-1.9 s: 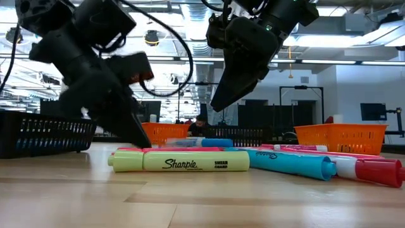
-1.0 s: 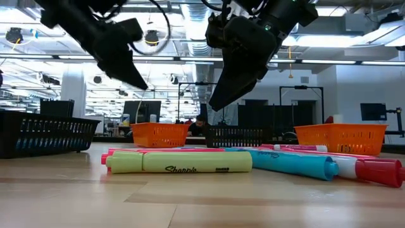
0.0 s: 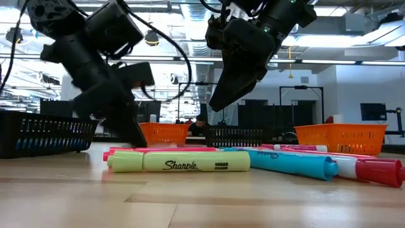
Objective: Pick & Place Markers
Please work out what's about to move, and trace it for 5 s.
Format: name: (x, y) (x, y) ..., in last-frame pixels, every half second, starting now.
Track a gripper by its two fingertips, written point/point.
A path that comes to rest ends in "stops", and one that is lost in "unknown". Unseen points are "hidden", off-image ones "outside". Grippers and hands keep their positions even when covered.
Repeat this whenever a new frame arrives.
blue-capped white marker: (196, 149) (192, 148) (188, 148) (188, 148) (188, 148) (188, 148) (196, 138) (228, 101) hidden hidden hidden
robot's left gripper: (146, 147)/(146, 147) (143, 80)/(144, 80) (138, 115)/(138, 116) (142, 107)/(140, 111) (163, 100)/(163, 101) (168, 93)/(168, 94) (168, 93)/(168, 94) (168, 93)/(168, 94) (168, 93)/(168, 94) (169, 93)/(169, 93) (175, 85)/(176, 85)
robot's right gripper: (212, 106)/(214, 110) (212, 106)/(214, 110) (212, 106)/(214, 110) (212, 106)/(214, 110) (193, 117)/(197, 119) (188, 154)/(194, 150) (191, 136)/(192, 136) (233, 110)/(234, 110) (235, 124)/(240, 120) (239, 121)/(244, 119) (248, 140)/(254, 139)

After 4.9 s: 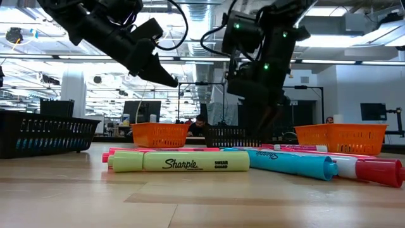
pink-capped white marker: (254, 148) (254, 148) (249, 140) (236, 121) (239, 117) hidden hidden hidden hidden hidden hidden
magenta marker with white end: (295, 148) (295, 148) (296, 148) (297, 148) (298, 148) (298, 148) (298, 148) (296, 148) (271, 119) (230, 70) (206, 44)
robot's left gripper: (175, 85)/(176, 85) (176, 84)/(177, 84) (176, 83)/(177, 83) (177, 82)/(178, 82) (177, 83)/(178, 83) (176, 83)/(177, 83) (176, 83)/(177, 83) (176, 83)/(177, 83) (176, 83)/(178, 83) (177, 52)/(176, 49) (180, 45)/(176, 38)
robot's right gripper: (248, 138)/(254, 137) (246, 147)/(253, 146) (252, 153)/(256, 153) (222, 124)/(224, 125) (233, 118)/(235, 117) (248, 120)/(254, 117) (289, 135)/(291, 131) (285, 151)/(288, 148) (283, 152)/(284, 151) (224, 78)/(225, 79) (191, 17)/(194, 21)

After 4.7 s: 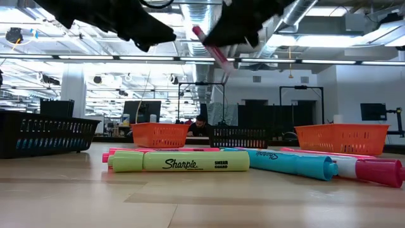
magenta marker with white end: (213, 50) (201, 41) (189, 31) (176, 39) (163, 54) (88, 74) (42, 103) (38, 129) stops
pink-capped white marker: (256, 150) (256, 150) (256, 150) (256, 150) (256, 150) (256, 150) (256, 150) (256, 150) (256, 150) (258, 150) (268, 150)
robot's left gripper: (174, 38)/(172, 34) (192, 36)/(188, 28) (198, 42)/(196, 35) (198, 37)/(197, 32) (189, 63)/(188, 60) (68, 91)/(66, 87) (26, 124)/(20, 121) (114, 51)/(106, 43) (145, 18)/(140, 11) (151, 29)/(148, 23) (157, 24)/(154, 18)
robot's right gripper: (204, 44)/(206, 47) (187, 20)/(189, 23) (176, 24)/(179, 28) (168, 16)/(171, 20) (172, 30)/(177, 36) (178, 39)/(185, 45) (177, 38)/(184, 45) (176, 39)/(182, 50) (214, 100)/(221, 104) (237, 150)/(244, 150) (251, 144)/(257, 143)

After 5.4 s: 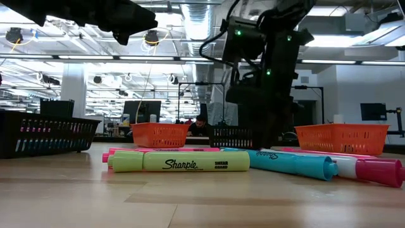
pink-capped white marker: (272, 150) (275, 150) (248, 125) hidden hidden hidden hidden hidden hidden hidden hidden
robot's left gripper: (157, 24)/(154, 18) (157, 24)/(154, 18) (157, 23)/(154, 17) (157, 25)/(155, 19) (157, 25)/(155, 19) (147, 58)/(145, 52) (152, 87)/(152, 84) (154, 85)/(154, 82) (156, 81)/(156, 78) (157, 80)/(157, 77) (150, 72)/(146, 68)
robot's right gripper: (256, 149)/(265, 149) (257, 157)/(261, 157) (224, 126)/(225, 127) (225, 111)/(227, 109) (227, 112)/(231, 109) (287, 133)/(292, 130) (286, 153)/(292, 151) (259, 152)/(261, 152) (228, 112)/(231, 111) (234, 123)/(240, 120) (222, 111)/(230, 109)

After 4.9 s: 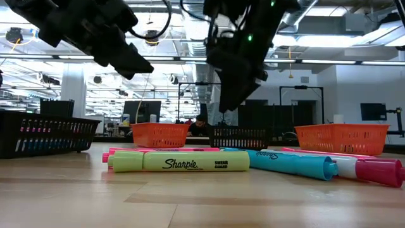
slim pink highlighter: (330, 155) (330, 155) (330, 155) (344, 155) (340, 155) (336, 155) stops
robot's left gripper: (151, 70)/(148, 67) (182, 109)/(176, 108) (192, 154)/(186, 155) (188, 158)/(187, 158) (155, 109)/(155, 109) (136, 104)/(136, 105) (136, 109)/(134, 111) (152, 109)/(150, 114) (160, 68)/(160, 71) (157, 55)/(158, 56) (157, 55)/(158, 56)
robot's right gripper: (222, 112)/(230, 111) (239, 113)/(244, 110) (242, 114)/(247, 111) (242, 114)/(247, 111) (242, 114)/(248, 111) (239, 113)/(246, 111) (238, 113)/(244, 111) (236, 118)/(243, 116) (250, 142)/(255, 139) (255, 154)/(259, 152) (253, 156)/(256, 155)

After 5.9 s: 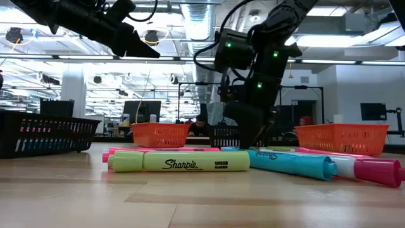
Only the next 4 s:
green and white marker: (261, 149) (251, 147) (240, 145) (237, 146) (223, 126) (193, 117) (165, 114) hidden hidden
robot's left gripper: (158, 54)/(159, 55) (157, 54)/(159, 55) (158, 54)/(159, 55) (158, 54)/(159, 55) (162, 45)/(160, 44) (147, 25)/(149, 24) (146, 23)/(148, 22) (149, 27)/(150, 25) (163, 46)/(161, 42)
robot's right gripper: (245, 159)/(251, 156) (235, 150)/(236, 149) (224, 146)/(226, 146) (225, 146)/(225, 146) (204, 124)/(205, 124) (163, 70)/(164, 71) (160, 99)/(164, 101) (186, 66)/(194, 71) (220, 122)/(228, 123)

